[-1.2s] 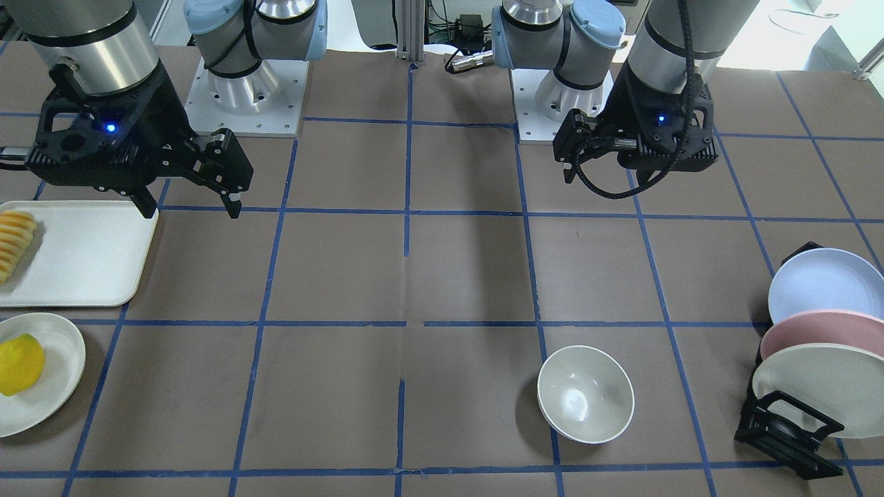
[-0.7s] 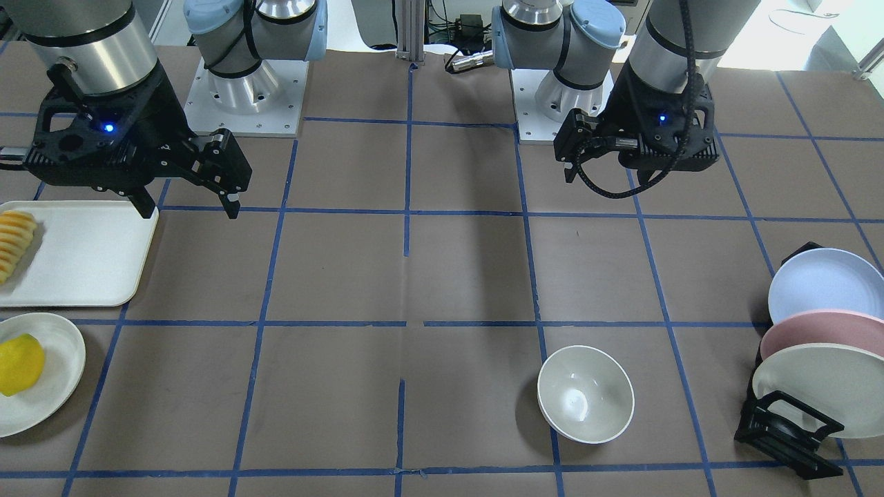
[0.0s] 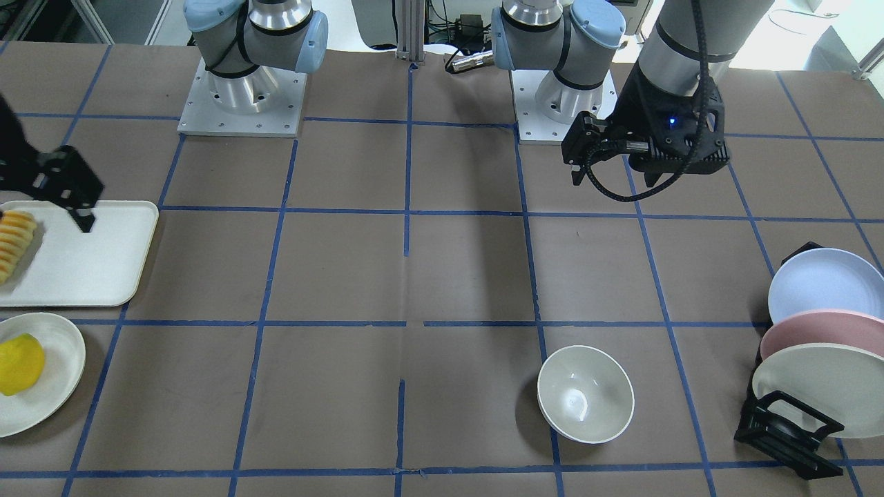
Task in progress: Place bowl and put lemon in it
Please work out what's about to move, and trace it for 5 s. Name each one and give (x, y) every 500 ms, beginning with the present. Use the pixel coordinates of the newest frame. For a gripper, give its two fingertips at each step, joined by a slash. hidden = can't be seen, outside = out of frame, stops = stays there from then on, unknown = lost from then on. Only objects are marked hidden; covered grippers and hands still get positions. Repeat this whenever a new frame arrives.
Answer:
white bowl: (586, 395) (586, 395) (586, 395) (586, 395) (586, 395) (559, 387) (515, 374) (471, 361) (427, 335) (415, 328) (405, 322)
yellow lemon: (18, 364) (18, 364) (18, 364) (18, 364) (18, 364) (17, 346) (16, 315) (15, 284) (111, 296) (205, 312) (291, 325)
robot's left gripper: (643, 183)/(577, 181) (702, 218)/(637, 218) (718, 316)/(658, 319) (668, 377)/(617, 377) (649, 404)/(602, 404) (620, 410)/(618, 410) (607, 405)/(607, 405) (519, 369)/(519, 369) (455, 325)/(455, 325) (448, 325)/(448, 325) (444, 324)/(443, 324)
robot's right gripper: (90, 226)/(5, 223) outside outside (20, 353)/outside (42, 365)/outside (32, 367)/outside outside (30, 283)/outside (167, 296)/(125, 297) (269, 311)/(230, 309) (323, 322)/(287, 320)

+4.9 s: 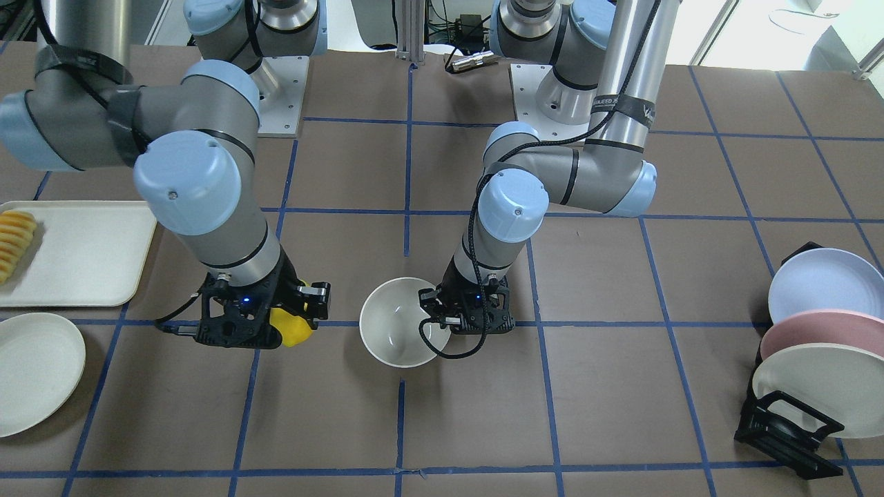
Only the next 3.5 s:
yellow lemon: (286, 326) (322, 320) (358, 315) (387, 313) (397, 323) (403, 330) stops
robot's left gripper: (444, 325)/(444, 325) (454, 322)/(433, 323) (500, 307)/(446, 308) (581, 267)/(517, 269) (612, 215)/(544, 217) (601, 182)/(533, 179) (621, 183)/(555, 178) (636, 182)/(571, 179)
robot's right gripper: (316, 321)/(279, 319) (357, 324)/(322, 322) (373, 320)/(339, 317) (410, 310)/(376, 308) (422, 321)/(390, 320) (423, 319)/(371, 317) (357, 274)/(292, 269) (282, 209)/(213, 201)

